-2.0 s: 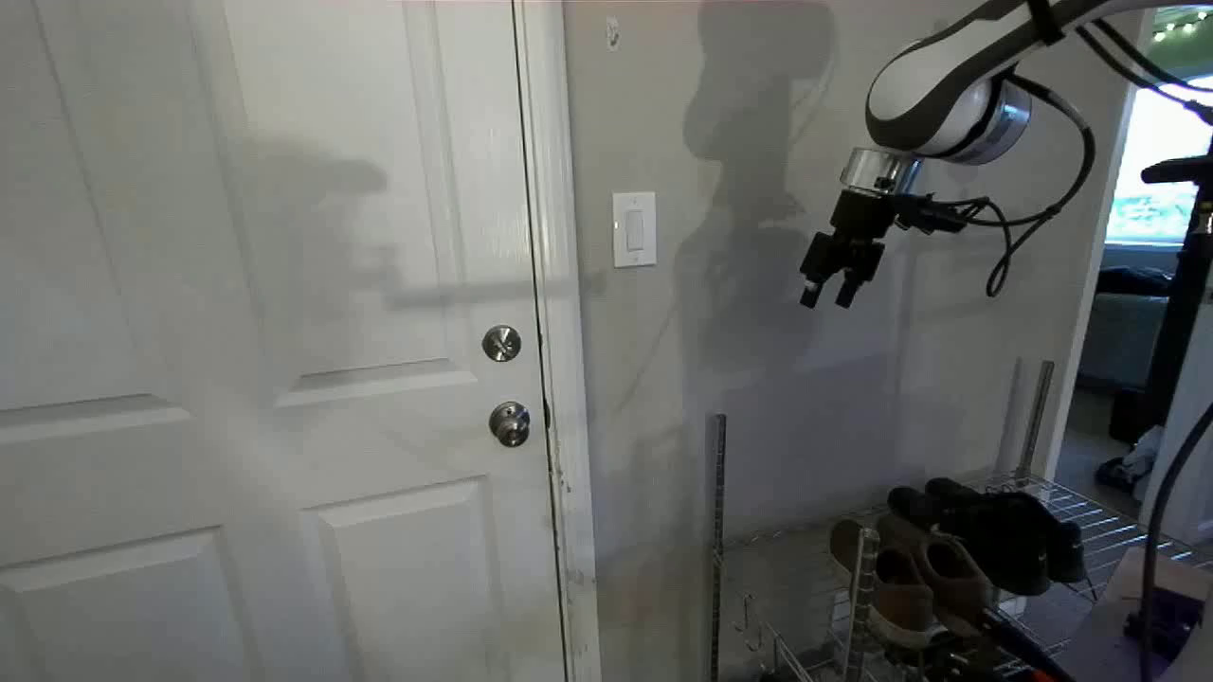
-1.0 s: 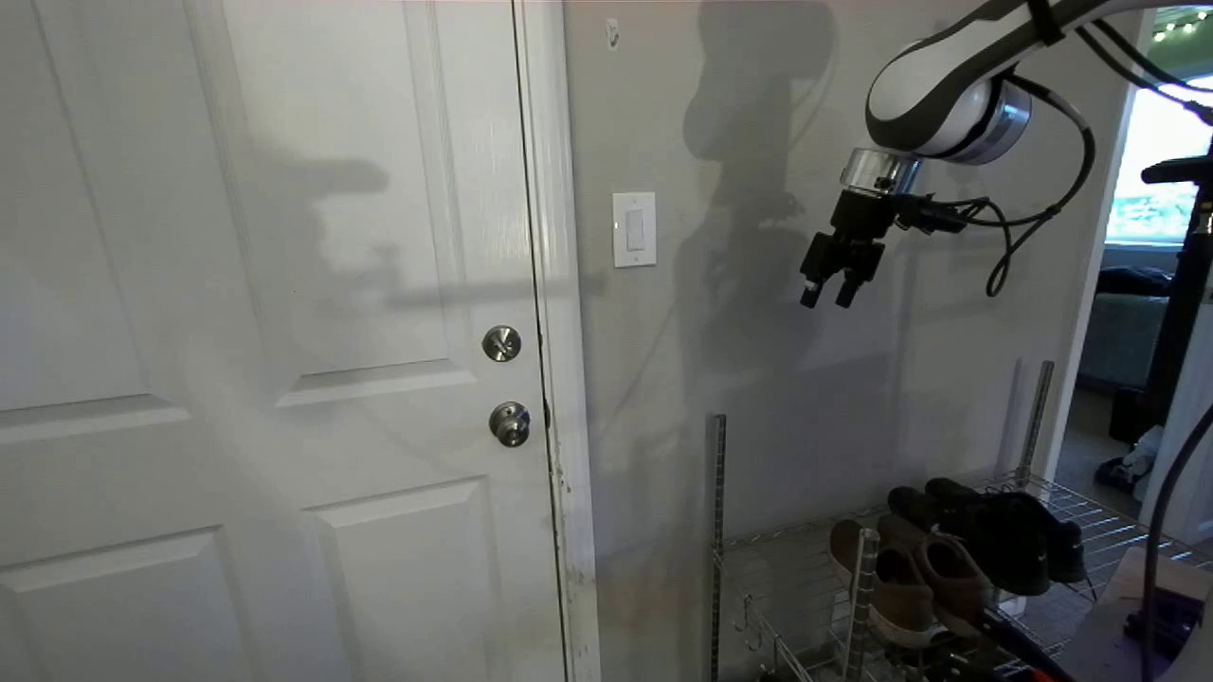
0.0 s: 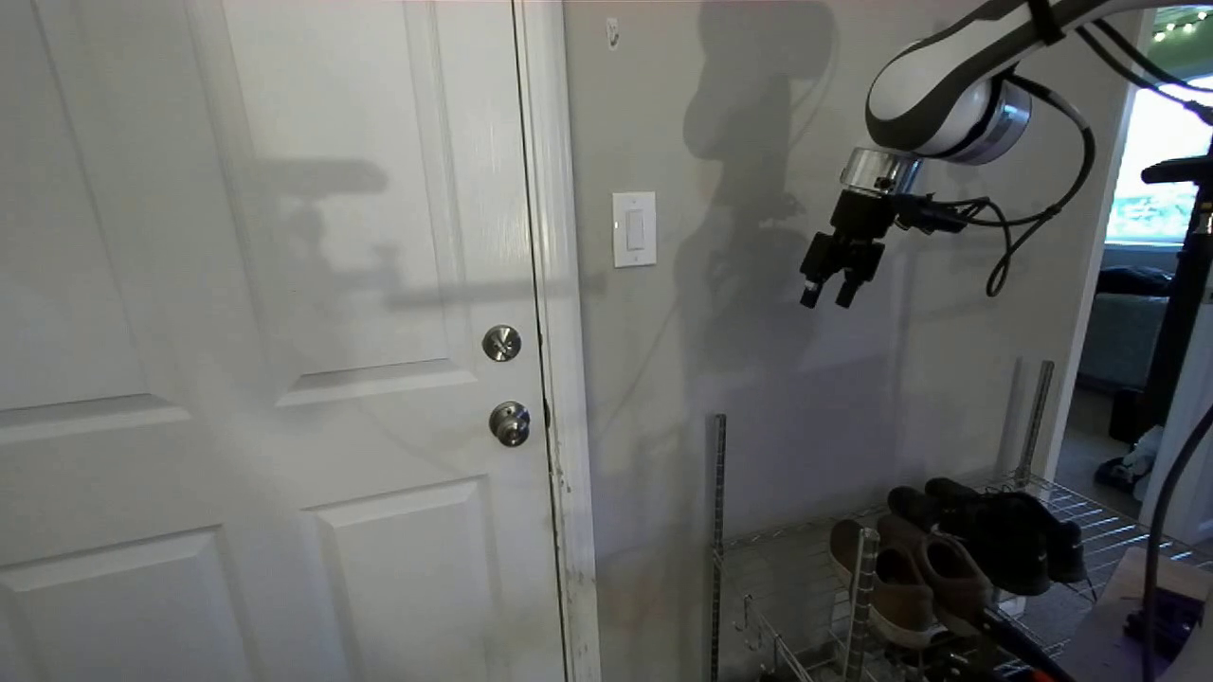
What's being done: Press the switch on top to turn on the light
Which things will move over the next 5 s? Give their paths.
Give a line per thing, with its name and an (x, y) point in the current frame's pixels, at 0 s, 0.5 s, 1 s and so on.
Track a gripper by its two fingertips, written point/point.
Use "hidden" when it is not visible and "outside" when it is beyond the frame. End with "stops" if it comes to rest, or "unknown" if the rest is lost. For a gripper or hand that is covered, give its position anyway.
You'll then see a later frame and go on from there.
gripper: (843, 306)/(809, 307) (843, 306)/(809, 307) (843, 320)/(810, 322) (814, 335)/(793, 343) (784, 322)/(776, 326) (748, 302)/(748, 303) (707, 278)/(707, 279) (680, 244)/(679, 245) (670, 229)/(669, 230) (664, 216)/(664, 217) (655, 222)/(655, 224)

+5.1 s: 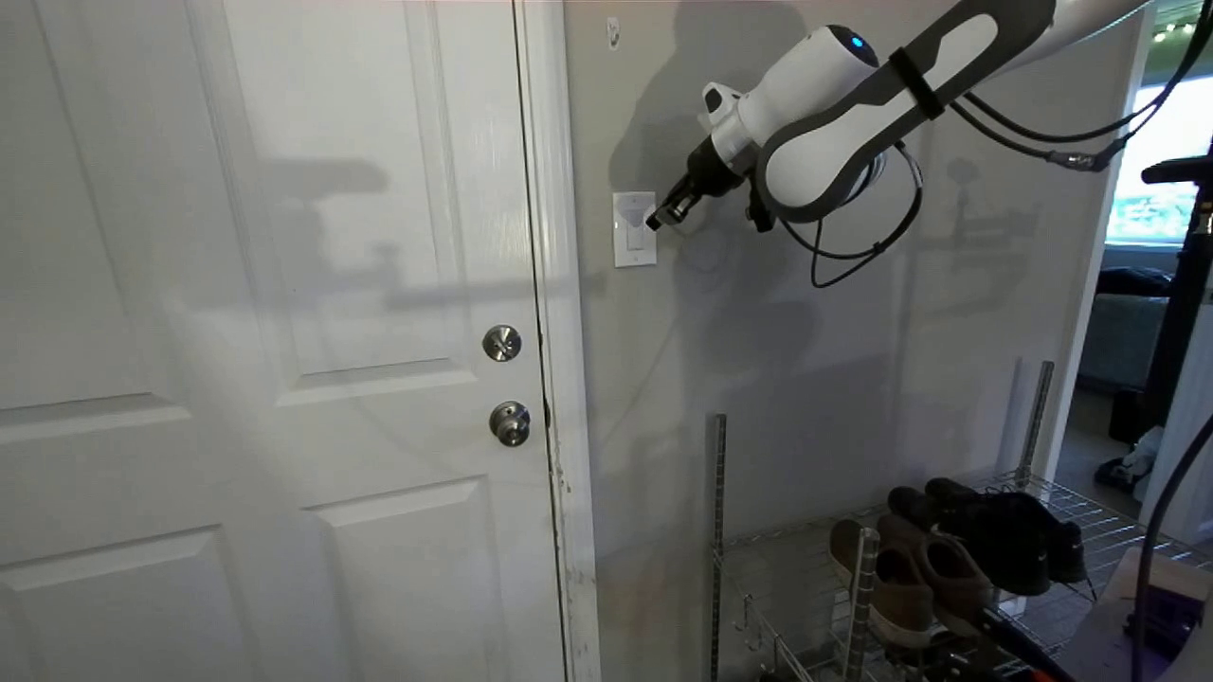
gripper: (653, 224)/(652, 225) (646, 227)/(645, 228) (638, 248)/(637, 249) (643, 271)/(643, 272) (650, 269)/(650, 269) (650, 269)/(650, 269) (642, 263)/(641, 264) (642, 242)/(641, 243) (641, 233)/(640, 234) (626, 229)/(625, 230) (623, 207)/(622, 207)

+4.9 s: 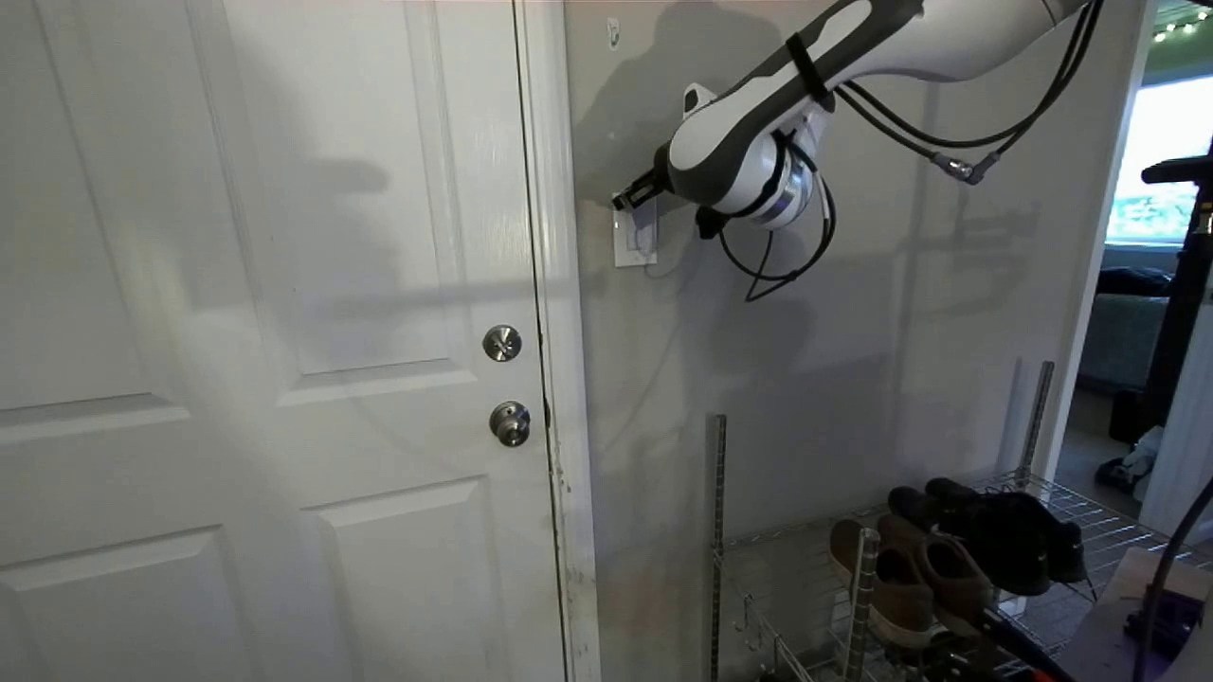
gripper: (618, 204)/(617, 205) (624, 209)/(622, 210) (625, 211)/(624, 211) (626, 211)/(624, 211) (624, 215)/(622, 216) (628, 219)/(617, 223) (628, 218)/(608, 225) (643, 201)/(630, 204) (673, 213)/(673, 213) (665, 223)/(665, 223) (665, 212)/(665, 213)

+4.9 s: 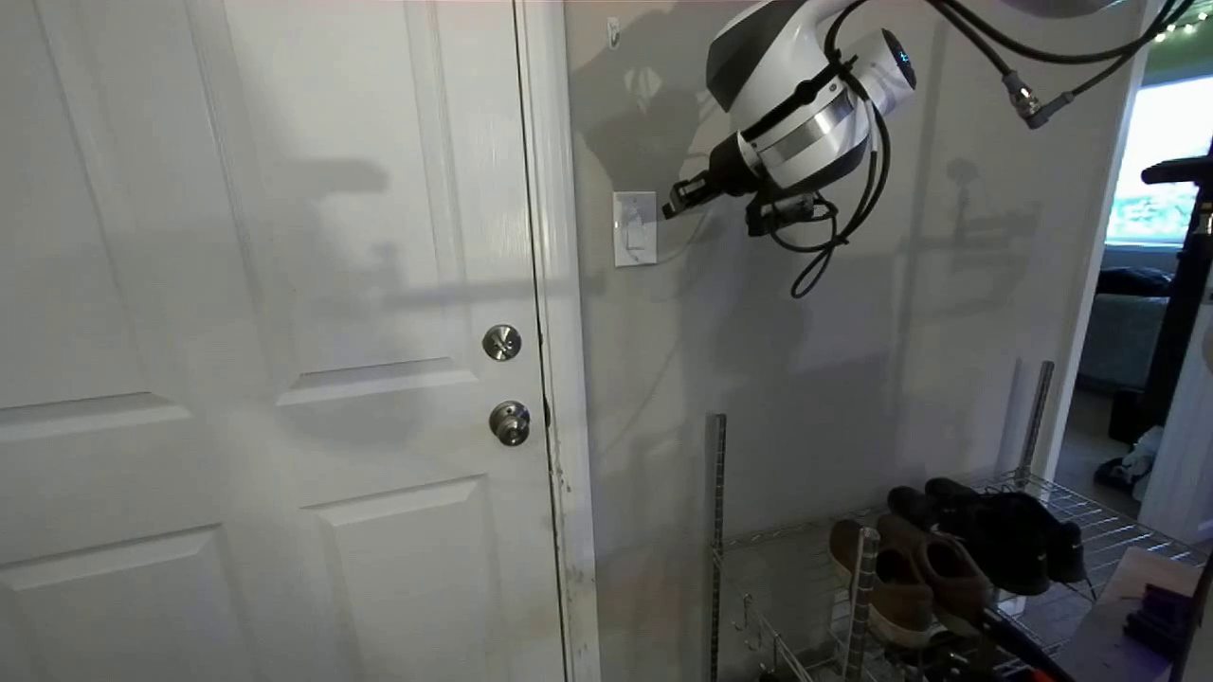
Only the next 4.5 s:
gripper: (667, 213)/(667, 213) (651, 211)/(651, 211) (642, 203)/(642, 204) (645, 218)/(644, 218) (643, 217)/(643, 217) (639, 218)/(639, 218) (641, 217)/(641, 217) (684, 231)/(684, 231) (731, 273)/(728, 274) (734, 271)/(723, 273)

